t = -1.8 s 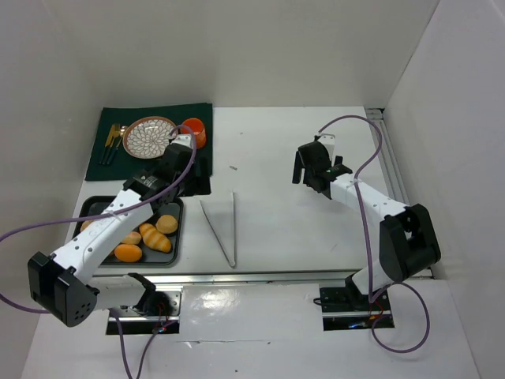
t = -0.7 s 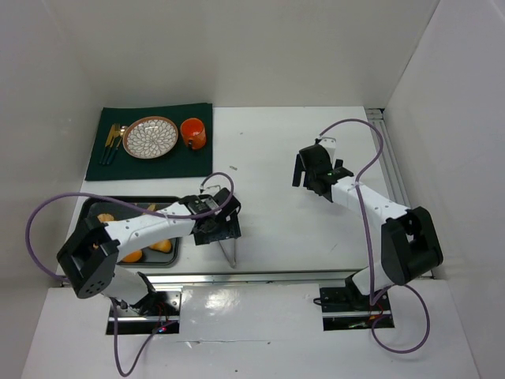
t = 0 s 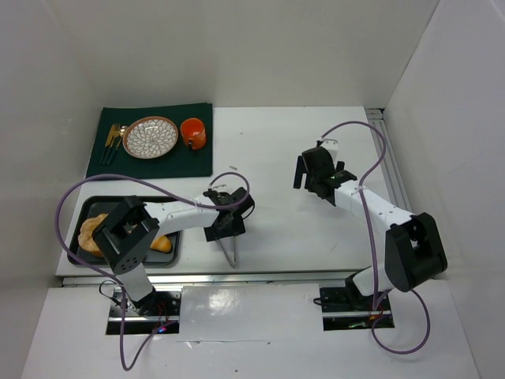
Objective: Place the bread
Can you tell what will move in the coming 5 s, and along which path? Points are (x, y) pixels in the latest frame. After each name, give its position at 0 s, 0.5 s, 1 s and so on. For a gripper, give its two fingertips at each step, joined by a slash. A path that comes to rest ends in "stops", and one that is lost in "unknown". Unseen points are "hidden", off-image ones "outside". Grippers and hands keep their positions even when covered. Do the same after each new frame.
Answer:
metal tongs: (224, 227) (191, 219) (157, 211) (146, 207) (150, 206) (151, 207) (147, 198) (145, 159) (159, 133) (160, 131) (147, 140)
flat yellow bread slice: hidden hidden hidden hidden hidden hidden (137, 206) hidden hidden (159, 144) (160, 142)
robot's left gripper: (216, 239)/(235, 234) (210, 219)/(215, 218) (155, 220)/(166, 216) (139, 220)/(153, 215) (144, 219)/(159, 215) (147, 221)/(157, 218) (144, 213)/(150, 211) (140, 163)/(147, 160) (155, 140)/(160, 137) (157, 143)/(167, 139) (142, 141)/(155, 136)

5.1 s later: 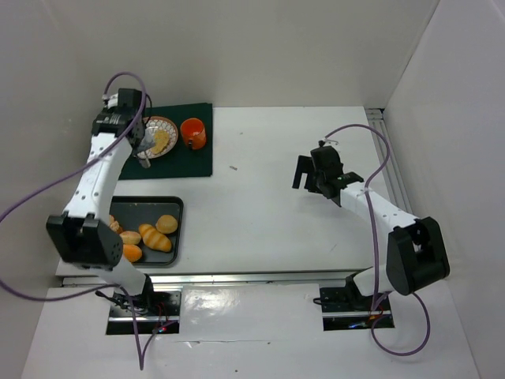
metal tongs: (142, 143) (127, 200) (120, 210) (110, 205) (110, 208) (115, 216) (112, 214) (106, 205) (101, 180) (112, 144) (131, 125)
large round orange bread: (99, 236) (99, 236) (99, 236) (99, 236) (99, 236) (98, 238) (99, 231) (99, 220) (99, 192) (110, 157) (127, 139)
robot's left gripper: (133, 153)/(146, 147) (121, 215)/(135, 207) (119, 228)/(131, 219) (106, 218)/(117, 209) (107, 224)/(118, 215) (115, 229)/(120, 224) (110, 223)/(116, 218) (105, 216)/(110, 211) (99, 186)/(104, 181) (111, 153)/(117, 149) (128, 126)/(132, 123)
robot's right gripper: (297, 182)/(322, 186) (287, 176)/(312, 179) (284, 179)/(308, 181) (283, 179)/(307, 182) (282, 179)/(307, 181) (280, 176)/(304, 178) (280, 174)/(305, 175) (279, 173)/(304, 174) (275, 174)/(300, 175) (273, 172)/(298, 173) (271, 177)/(297, 179)

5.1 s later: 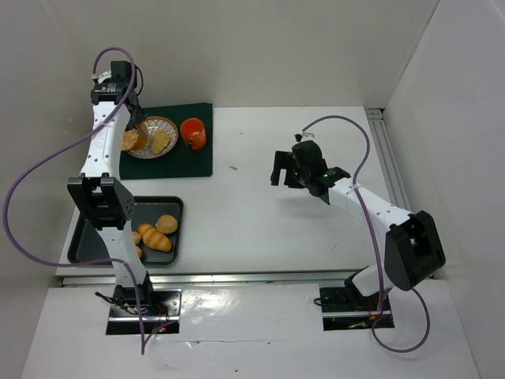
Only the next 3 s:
metal tongs: (135, 122) (143, 124) (141, 118) (174, 143) (215, 173) (233, 195) (235, 201)
robot's left gripper: (132, 127)/(136, 124) (141, 129)/(146, 126) (140, 125)/(150, 119) (161, 137)/(169, 134) (217, 177)/(225, 177) (217, 200)/(240, 201) (200, 165)/(226, 165)
robot's right gripper: (272, 177)/(297, 179) (272, 179)/(298, 181) (273, 179)/(298, 181) (276, 177)/(302, 179) (284, 177)/(311, 180) stops

